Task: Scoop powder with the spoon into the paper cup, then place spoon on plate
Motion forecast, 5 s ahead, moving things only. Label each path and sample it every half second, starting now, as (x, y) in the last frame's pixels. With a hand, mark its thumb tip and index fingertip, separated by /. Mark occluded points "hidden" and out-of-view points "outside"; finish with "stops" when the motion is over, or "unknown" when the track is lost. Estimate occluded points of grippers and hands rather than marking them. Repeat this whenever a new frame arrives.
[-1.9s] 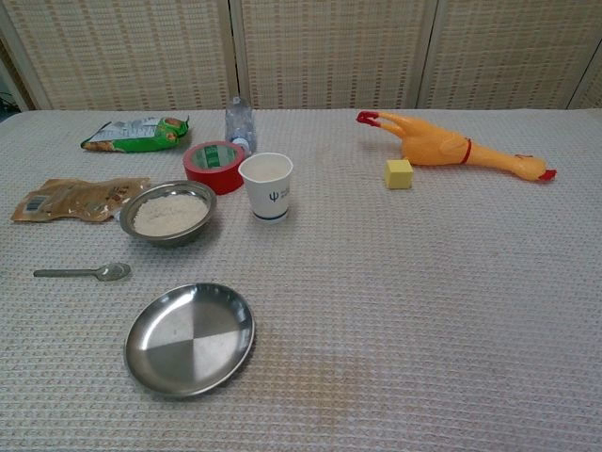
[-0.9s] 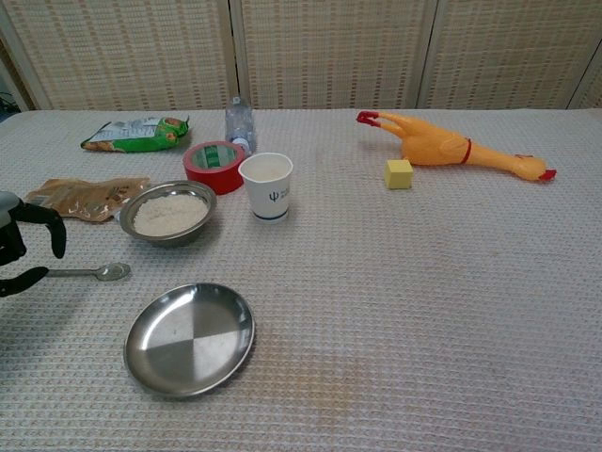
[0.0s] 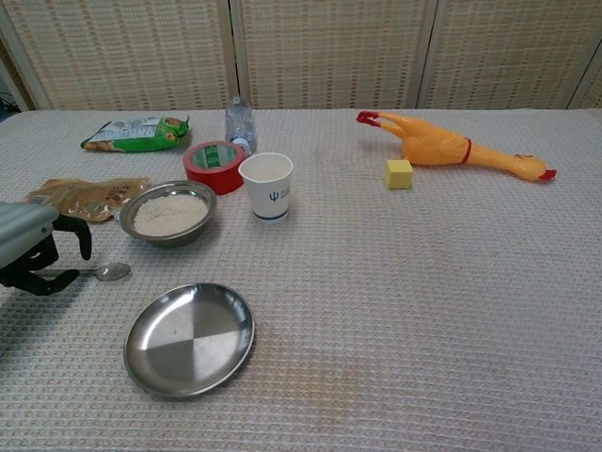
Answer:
clear plastic spoon: (87, 272) (87, 272) (87, 271) (82, 271) (73, 258) (87, 223) (131, 200) (142, 191) (148, 192) (151, 201) (153, 207)
left robot hand: (77, 273)/(87, 258) (70, 278)/(78, 265) (67, 276)/(71, 267) (63, 275)/(66, 267) (52, 262)/(56, 253) (64, 226)/(67, 216) (106, 198)/(111, 189) (120, 188)/(126, 179) (131, 187)/(137, 178) (133, 195)/(140, 186) (134, 201)/(142, 193)

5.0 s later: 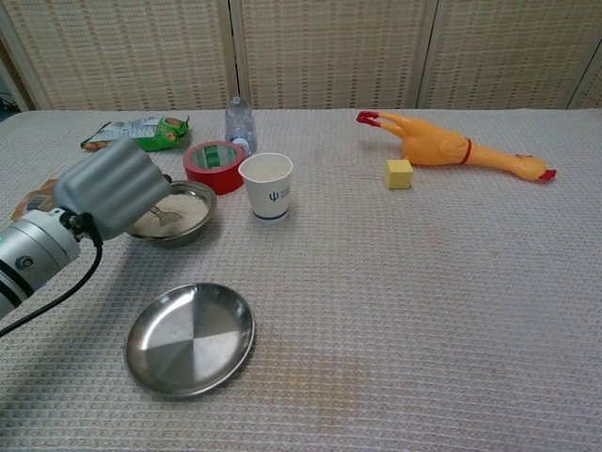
clear plastic spoon: (153, 207) (146, 202) (138, 205) (151, 184) (183, 163) (223, 151) (234, 152) (240, 151) (248, 153) (253, 148) (255, 120)
left robot hand: (134, 202)/(142, 193) (124, 195)/(131, 186) (111, 198)/(115, 189) (122, 182)/(126, 173) (151, 162)/(154, 154) (189, 149)/(191, 141) (203, 147)/(206, 140) (212, 142)/(217, 133) (228, 146)/(234, 138) (235, 142)/(242, 134) (228, 113)/(234, 102)

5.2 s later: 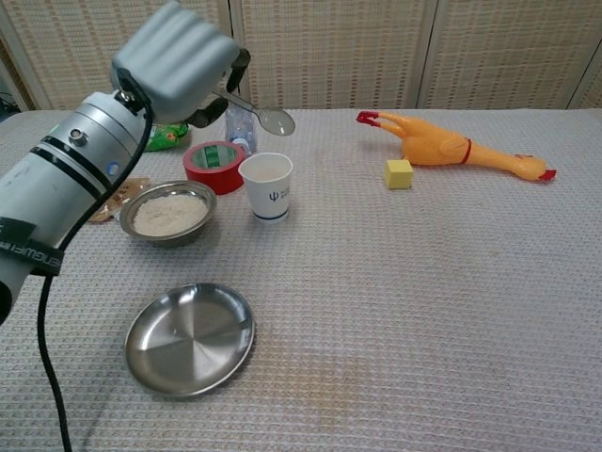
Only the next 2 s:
clear plastic spoon: (255, 109) (201, 273) (211, 330) (210, 332) (206, 337)
left robot hand: (225, 103)/(230, 90) (169, 267)/(178, 255) (181, 322)/(190, 310) (178, 306)/(203, 278) (170, 290)/(217, 236)

